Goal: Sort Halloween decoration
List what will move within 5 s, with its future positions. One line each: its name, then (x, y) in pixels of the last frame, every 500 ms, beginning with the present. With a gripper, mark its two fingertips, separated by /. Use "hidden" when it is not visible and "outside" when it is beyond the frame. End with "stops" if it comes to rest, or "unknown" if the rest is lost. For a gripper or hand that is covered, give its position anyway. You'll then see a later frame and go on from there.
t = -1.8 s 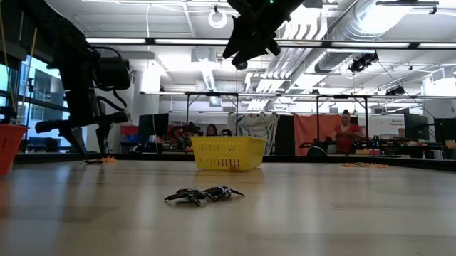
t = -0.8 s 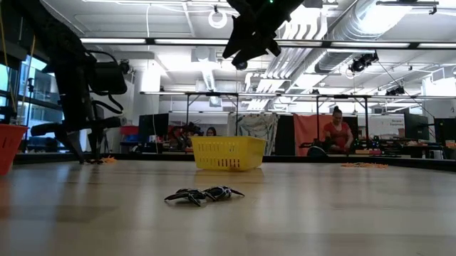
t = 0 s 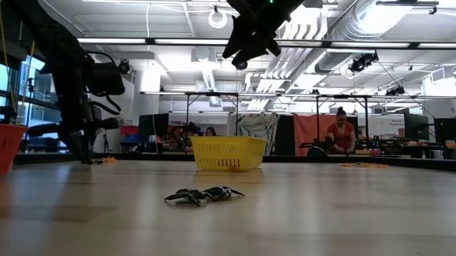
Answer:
black toy spider: (93, 162) (95, 162) (95, 162) (95, 162) (96, 162) (100, 162) (106, 162) (110, 163) (113, 163) (114, 163) (118, 163)
robot's left gripper: (88, 164)/(89, 164) (92, 162)/(92, 162) (100, 152)/(101, 152) (94, 157)/(104, 156) (92, 164)/(104, 162) (99, 164)/(108, 162) (111, 157)/(114, 157) (122, 149)/(123, 149) (105, 157)/(113, 156) (110, 159)/(120, 158) (111, 165)/(121, 164)

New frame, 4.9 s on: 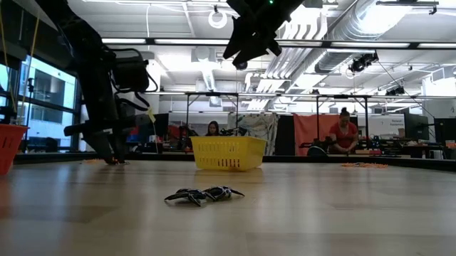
robot's left gripper: (112, 165)/(122, 164) (111, 165)/(119, 164) (118, 159)/(119, 159) (134, 133)/(134, 133) (194, 24)/(194, 24) outside outside outside outside outside (162, 47)/(165, 40)
robot's right gripper: (226, 58)/(234, 63) (226, 58)/(234, 63) (226, 58)/(234, 63) (225, 57)/(233, 63) (213, 13)/(215, 28) outside outside outside outside outside (285, 14)/(285, 14)

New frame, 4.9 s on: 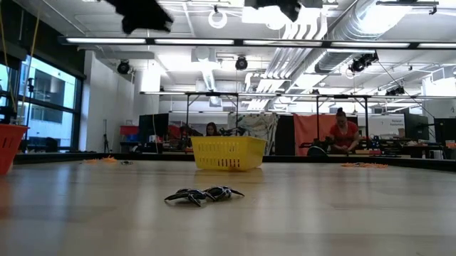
robot's left gripper: (168, 33)/(171, 26) (167, 73)/(171, 64) (167, 73)/(172, 64) (167, 73)/(172, 64) (170, 70)/(174, 60) (170, 69)/(175, 59) (170, 69)/(175, 59) (180, 50)/(183, 38) (186, 15)/(184, 2) (186, 12)/outside (186, 17)/(186, 6)
robot's right gripper: (262, 6)/(262, 6) outside outside outside outside outside outside (288, 23)/(297, 34) (232, 3)/(236, 25) (272, 38)/(274, 54) (322, 68)/(333, 84)

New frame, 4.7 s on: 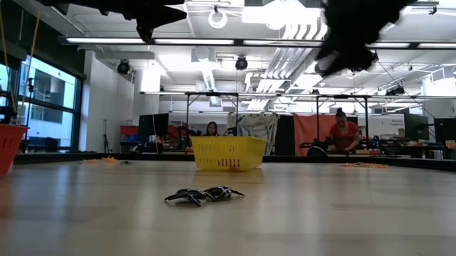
robot's left gripper: (186, 14)/(185, 2) (187, 16)/(187, 5) (187, 17)/(187, 6) (186, 19)/(187, 8) (185, 26)/(186, 15) stops
robot's right gripper: (316, 63)/(323, 77) (326, 93)/(342, 103) (352, 150)/(372, 150) (351, 165)/(372, 165) (356, 166)/(367, 166) (358, 166)/(365, 166) (353, 158)/(360, 158) (351, 154)/(358, 154) (358, 154)/(365, 154) (360, 161)/(360, 161) (352, 163)/(353, 163)

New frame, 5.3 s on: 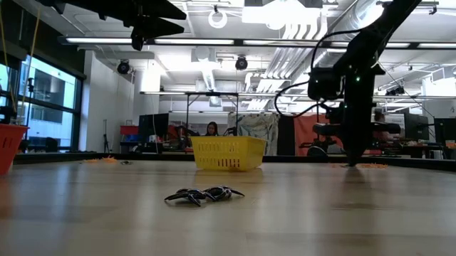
black toy spider: (350, 166) (353, 169) (351, 173) (351, 174) (351, 174) (351, 174) (349, 174) stops
orange toy spider: (336, 166) (327, 166) stops
robot's left gripper: (184, 29)/(186, 17) (184, 29)/(186, 18) (184, 29)/(186, 17) (184, 30)/(186, 19) (183, 33)/(185, 22) (182, 36)/(184, 25) (181, 38)/(184, 28) (180, 42)/(183, 32) (180, 42)/(183, 32) (179, 44)/(182, 34) (179, 46)/(182, 36)
robot's right gripper: (352, 165)/(352, 165) (355, 169)/(355, 169) (347, 164)/(347, 164) (350, 139)/(351, 141) (358, 157)/(341, 156) (366, 181)/(347, 175) (361, 183)/(353, 180) (362, 184)/(359, 183) (361, 164)/(353, 162) (359, 178)/(339, 172) (359, 184)/(344, 180)

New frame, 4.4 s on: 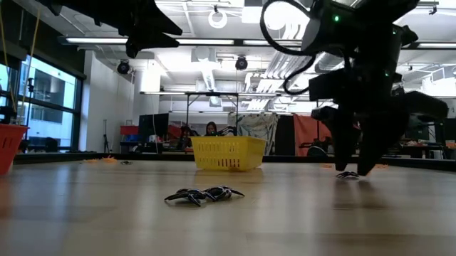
black toy spider: (347, 175) (346, 175) (345, 174) (344, 176) (326, 155) (341, 105) (412, 70) (372, 58) hidden hidden hidden
robot's left gripper: (179, 43)/(182, 33) (179, 45)/(182, 35) (179, 46)/(182, 36) (179, 46)/(182, 36) (179, 46)/(182, 36) (179, 45)/(182, 36) (179, 45)/(182, 35) (179, 45)/(182, 35) (188, 1)/outside outside outside
robot's right gripper: (357, 174)/(338, 170) (358, 180)/(341, 175) (357, 187)/(353, 186) (347, 179)/(347, 179) (328, 157)/(328, 157) (344, 108)/(344, 108) (420, 75)/(420, 75) (376, 61)/(376, 61) outside outside outside

